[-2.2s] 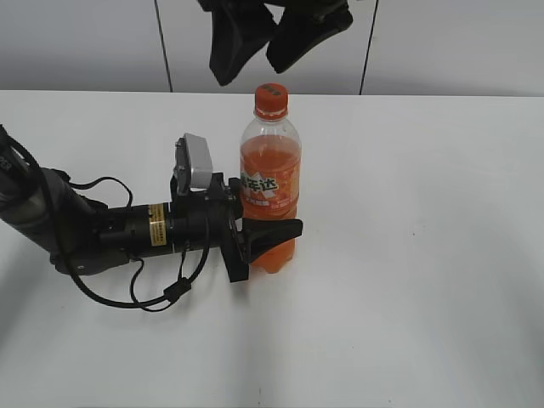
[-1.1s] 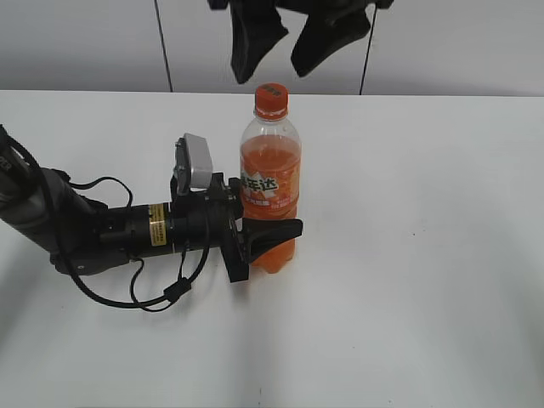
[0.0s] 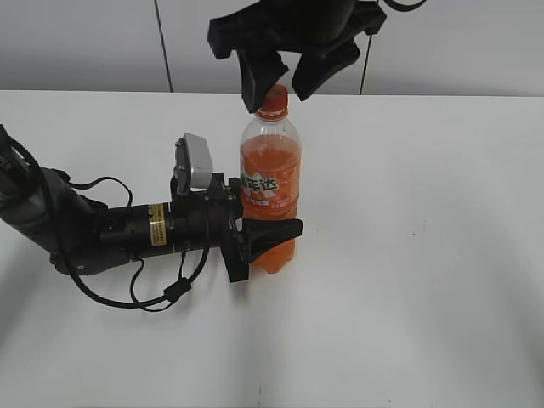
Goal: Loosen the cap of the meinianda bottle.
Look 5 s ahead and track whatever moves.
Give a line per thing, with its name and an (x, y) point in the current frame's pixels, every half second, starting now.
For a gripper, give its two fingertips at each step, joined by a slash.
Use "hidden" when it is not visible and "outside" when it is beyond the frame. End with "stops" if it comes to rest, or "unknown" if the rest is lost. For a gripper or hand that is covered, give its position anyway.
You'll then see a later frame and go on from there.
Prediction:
orange bottle cap: (272, 98) (273, 98) (271, 98) (271, 96) (270, 95) (270, 96) (270, 97) (271, 86) (271, 60) (327, 38) (437, 46)
robot's right gripper: (253, 108)/(295, 99) (263, 107)/(285, 99) (267, 112)/(277, 94) (275, 114)/(266, 92) (277, 114)/(262, 93) (279, 113)/(262, 93) (283, 110)/(260, 93) (282, 102)/(258, 86) (282, 77)/(263, 54) (309, 50)/(328, 38) (420, 36)/(441, 34)

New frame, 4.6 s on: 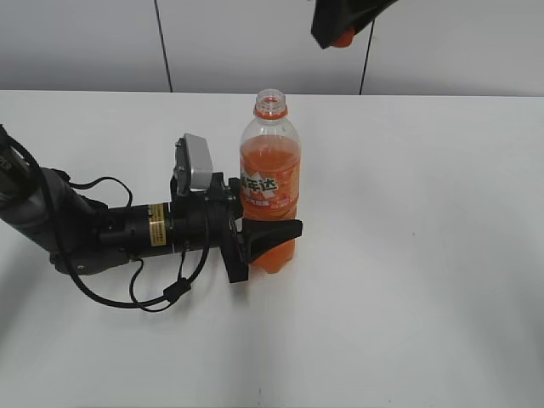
orange bottle cap: (341, 35) (455, 53) (428, 155) (411, 203) (409, 205) (403, 208) stops
robot's left gripper: (294, 205)/(302, 227) (293, 204)/(302, 226) (293, 204)/(302, 225) (293, 204)/(302, 225) (293, 204)/(302, 225) (293, 204)/(302, 225) (291, 213)/(302, 239) (291, 197)/(303, 225) (295, 143)/(309, 169) (293, 73)/(308, 94) (195, 2)/(233, 4)
robot's right gripper: (327, 43)/(348, 34) (435, 57)/(457, 56) (415, 181)/(433, 180) (399, 211)/(416, 210) (398, 211)/(423, 207) (398, 213)/(436, 207) (400, 218)/(438, 211) (402, 220)/(440, 214) (405, 202)/(443, 195) (409, 179)/(448, 173) (422, 148)/(465, 141)

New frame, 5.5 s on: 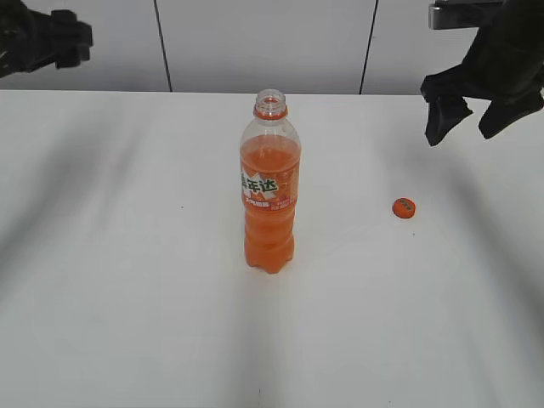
robot's left gripper: (39, 53)/(87, 49) (0, 123)/(47, 116) outside/(43, 75) outside/(26, 57) outside outside stops
robot's right gripper: (434, 144)/(479, 138) (473, 138)/(523, 134) (509, 140)/outside (535, 99)/outside outside outside stops

